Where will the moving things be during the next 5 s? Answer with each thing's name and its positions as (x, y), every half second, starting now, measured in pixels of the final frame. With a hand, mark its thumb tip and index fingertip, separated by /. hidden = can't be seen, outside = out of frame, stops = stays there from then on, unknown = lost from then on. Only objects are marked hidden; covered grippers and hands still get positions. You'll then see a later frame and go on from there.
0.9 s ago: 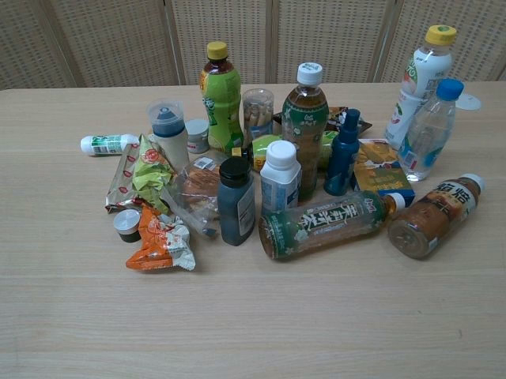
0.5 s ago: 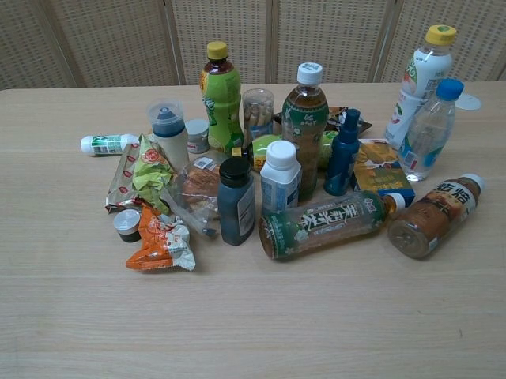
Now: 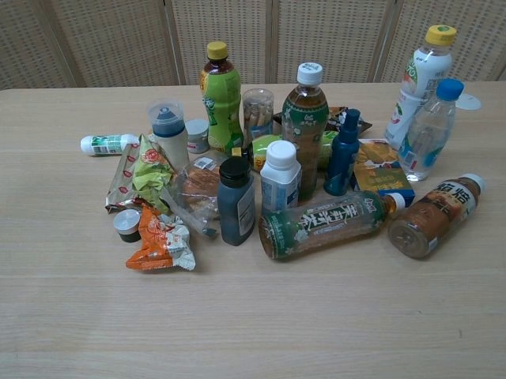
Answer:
small dark cup with foil lid: (128, 225) (128, 225) (128, 225) (128, 225) (128, 225) (128, 225) (128, 225) (128, 225) (128, 227) (124, 234) (118, 244)
silver snack packet with red logos: (126, 178) (126, 178) (126, 178) (126, 178) (126, 178) (126, 178) (126, 178) (126, 179) (127, 180) (127, 184) (122, 194)
five-fingered robot hand: outside outside outside (50, 182)/(66, 160) (59, 216)/(82, 178) (76, 227)/(97, 187) (103, 236)/(121, 197) (110, 245)/(128, 206) (115, 249)/(132, 209) (119, 256)/(133, 217) (114, 261)/(129, 228)

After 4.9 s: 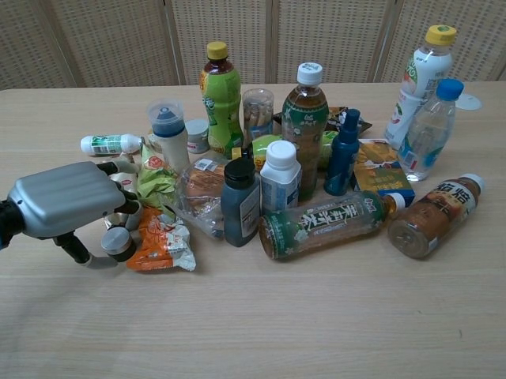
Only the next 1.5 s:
small dark cup with foil lid: (119, 244) (114, 244) (106, 223) (93, 152)
silver snack packet with red logos: (123, 193) (118, 197) (113, 197) (111, 195)
five-fingered robot hand: (115, 261)/(130, 227) (107, 259)/(127, 231) (99, 237)/(120, 211) (87, 168)/(105, 138)

